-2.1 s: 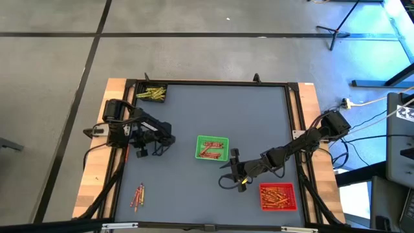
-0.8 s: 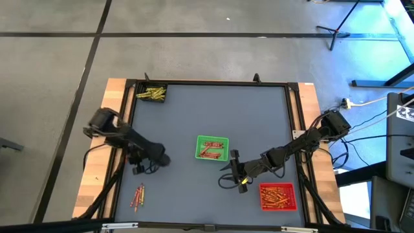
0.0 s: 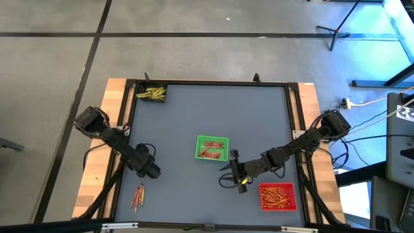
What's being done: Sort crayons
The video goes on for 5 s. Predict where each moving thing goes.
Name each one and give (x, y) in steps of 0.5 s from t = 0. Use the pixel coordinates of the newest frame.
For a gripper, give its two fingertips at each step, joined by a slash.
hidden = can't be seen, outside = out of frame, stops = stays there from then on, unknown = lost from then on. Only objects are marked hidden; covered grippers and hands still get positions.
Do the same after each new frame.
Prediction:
orange crayon: hidden hidden hidden hidden hidden hidden hidden (182, 155) (194, 168) (198, 170) (207, 172)
robot's left gripper: (124, 159)/(126, 161) (125, 157)/(127, 159) (144, 146)/(145, 146) (148, 147)/(149, 149) (147, 139)/(150, 143) (146, 140)/(149, 144) (157, 140)/(157, 140) (185, 153)/(185, 154) (202, 168)/(202, 169) (204, 169)/(204, 170) (204, 172)/(204, 175)
robot's right gripper: (221, 178)/(220, 171) (221, 178)/(220, 171) (221, 178)/(220, 171) (221, 178)/(220, 171) (221, 178)/(220, 171) (221, 178)/(219, 171) (221, 178)/(219, 171) (217, 178)/(215, 166) (212, 176)/(211, 163) (202, 177)/(201, 169) (203, 173)/(203, 172)

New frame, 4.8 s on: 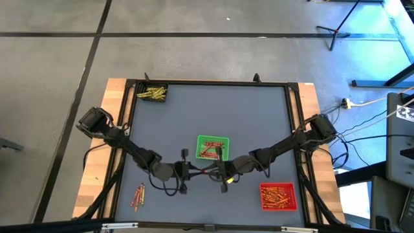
orange crayon: (199, 171) (221, 174) hidden hidden hidden hidden hidden hidden hidden hidden hidden
robot's left gripper: (204, 170)/(204, 171) (204, 170)/(203, 176) (204, 170)/(203, 176) (204, 169)/(204, 175) (203, 171)/(203, 177) (171, 181)/(172, 186) (140, 196)/(144, 200) (132, 192)/(135, 196) stops
robot's right gripper: (202, 173)/(201, 172) (212, 175)/(211, 174) (252, 193)/(252, 192) (271, 194)/(272, 190) (246, 194)/(247, 184) (226, 192)/(225, 182) (221, 198)/(220, 188) stops

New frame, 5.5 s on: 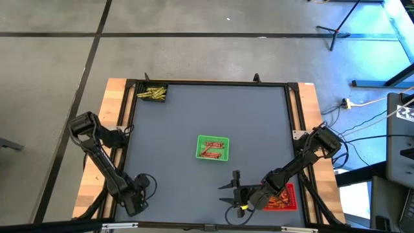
red crayon: hidden hidden hidden (181, 183) (192, 177) (193, 178) (195, 178) (202, 177) (208, 156) (208, 148) (206, 149)
robot's left gripper: (133, 192)/(136, 195) (133, 191)/(133, 191) (156, 186)/(156, 186) (190, 181)/(190, 181) (200, 178)/(200, 178) (202, 179)/(202, 180) (202, 180)/(202, 180) (203, 178)/(203, 182) (198, 177)/(198, 182) stops
robot's right gripper: (219, 198)/(218, 189) (219, 198)/(218, 189) (217, 195)/(217, 186) (210, 190)/(209, 181) (205, 184)/(205, 175) (201, 181)/(201, 171) (199, 178)/(199, 177) (199, 177)/(199, 176) (206, 159)/(206, 158) (212, 146)/(212, 145) (209, 152)/(210, 146)

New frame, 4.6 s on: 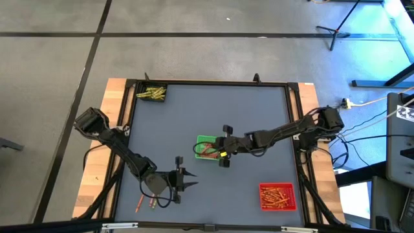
orange crayon: (140, 203) (140, 203) (140, 203) (140, 203) hidden hidden hidden (160, 199) (186, 190) (195, 189) (203, 188)
robot's left gripper: (198, 177)/(198, 182) (198, 177)/(198, 182) (198, 177)/(198, 182) (189, 186)/(190, 191) (156, 204)/(158, 208) (139, 200)/(142, 203) (141, 200)/(141, 200) (159, 203)/(159, 203) (189, 190)/(189, 191) (206, 189)/(206, 190) (208, 187)/(208, 188)
robot's right gripper: (212, 146)/(212, 145) (210, 154)/(211, 147) (221, 189)/(220, 180) (223, 202)/(221, 193) (223, 204)/(221, 195) (222, 205)/(220, 196) (222, 205)/(220, 195) (220, 205)/(218, 195) (211, 202)/(209, 193) (207, 198)/(204, 183) (204, 189)/(204, 188)

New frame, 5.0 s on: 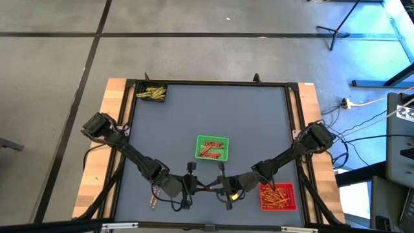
orange crayon: (203, 188) (225, 186) (243, 185) hidden hidden hidden (270, 195) stops
robot's left gripper: (208, 187)/(208, 188) (205, 190)/(204, 195) (205, 189)/(204, 194) (205, 187)/(205, 192) (206, 187)/(205, 192) (204, 187)/(204, 193) (164, 204)/(166, 208) (150, 200)/(152, 204) (152, 193)/(155, 196) (152, 191)/(155, 194) (153, 191)/(153, 192)
robot's right gripper: (204, 189)/(204, 188) (211, 186)/(211, 185) (243, 188)/(243, 186) (272, 193)/(272, 192) (270, 196)/(271, 189) (238, 186)/(239, 175) (219, 181)/(220, 171) (217, 185)/(218, 175) stops

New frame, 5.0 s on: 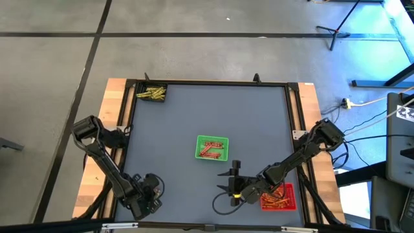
red crayon: hidden (173, 186) (187, 184) (195, 183) (197, 183) (205, 182) (207, 173) (208, 162) (208, 151) stops
robot's left gripper: (153, 191)/(153, 192) (170, 185)/(170, 185) (194, 183)/(194, 184) (204, 182)/(204, 183) (203, 183)/(203, 184) (200, 183)/(200, 188) (189, 176)/(190, 182) (191, 178)/(191, 184) (192, 177)/(192, 182) (192, 178)/(193, 184) (191, 185)/(191, 191)
robot's right gripper: (217, 185)/(218, 175) (214, 187)/(215, 175) (208, 191)/(207, 178) (197, 191)/(196, 180) (196, 185)/(196, 184) (198, 184)/(198, 182) (205, 169)/(205, 167) (211, 153)/(211, 152) (215, 154)/(215, 153) (215, 154)/(215, 150) (221, 172)/(220, 164)

